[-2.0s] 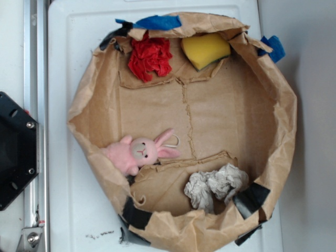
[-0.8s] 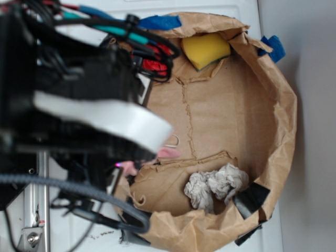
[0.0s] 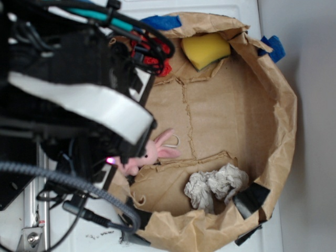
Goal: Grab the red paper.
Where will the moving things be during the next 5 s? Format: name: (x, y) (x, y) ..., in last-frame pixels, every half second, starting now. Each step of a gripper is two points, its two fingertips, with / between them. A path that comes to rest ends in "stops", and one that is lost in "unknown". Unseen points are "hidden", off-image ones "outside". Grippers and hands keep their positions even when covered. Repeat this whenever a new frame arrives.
black robot gripper: (131, 87)/(98, 164) (127, 88)/(135, 170) (111, 92)/(143, 163) (119, 96)/(156, 163) (124, 101)/(171, 152) (128, 105)/(185, 142) (148, 107)/(208, 132) (139, 93)/(197, 120) (134, 79)/(189, 107) (132, 67)/(185, 94) (131, 56)/(182, 82)

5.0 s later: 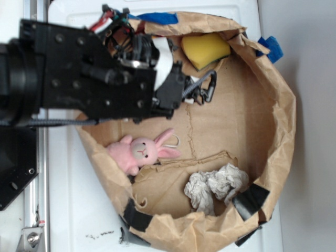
crumpled red paper: hidden hidden hidden (153, 55) hidden (162, 49) (163, 50) (167, 47) (171, 45) (173, 49) (173, 56)
yellow sponge: (205, 50) (205, 50) (205, 50) (205, 50) (205, 50) (205, 50) (205, 50) (206, 48) (210, 45) (211, 49) (209, 54)
black robot gripper: (131, 56)/(182, 82) (131, 48)/(179, 72) (133, 46)/(180, 70) (134, 45)/(180, 69) (138, 43)/(182, 67) (141, 40)/(183, 64) (143, 40)/(184, 63) (150, 38)/(185, 58) (157, 39)/(182, 56) (160, 46)/(178, 60) (159, 53)/(175, 67)

